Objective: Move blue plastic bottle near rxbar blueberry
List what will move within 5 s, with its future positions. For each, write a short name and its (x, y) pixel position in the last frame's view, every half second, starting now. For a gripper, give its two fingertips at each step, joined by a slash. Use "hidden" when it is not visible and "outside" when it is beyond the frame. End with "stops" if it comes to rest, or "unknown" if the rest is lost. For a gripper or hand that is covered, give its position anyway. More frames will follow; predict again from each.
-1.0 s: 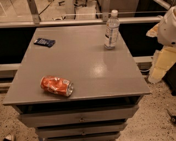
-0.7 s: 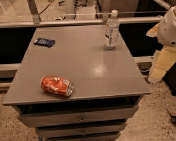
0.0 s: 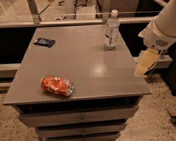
clear plastic bottle with white cap: (112, 31) (112, 31) (112, 31) (112, 31) (112, 31) (112, 31) (110, 31) (108, 30) (107, 26) (106, 27) (96, 22)
robot gripper: (137, 75)/(139, 35) (124, 66)/(132, 31) (119, 57)/(130, 29) (115, 50)/(129, 26) (110, 46)/(124, 25) (104, 43)/(116, 24) (101, 40)/(109, 25) (99, 37)/(105, 27) (99, 34)/(104, 25) (98, 34)/(103, 26) (88, 29)/(93, 21)

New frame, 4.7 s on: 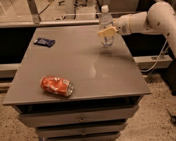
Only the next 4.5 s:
clear plastic bottle with white cap: (106, 27) (91, 20) (78, 19) (67, 21) (60, 25) (56, 28) (55, 29) stops
robot gripper: (98, 34)/(103, 26) (83, 27)/(88, 19) (69, 25)/(74, 18) (59, 27)/(64, 20) (52, 30)/(57, 23) (47, 33)/(52, 26) (47, 36)/(53, 25) (51, 37)/(58, 22) (61, 36)/(71, 18) (67, 36)/(80, 16)

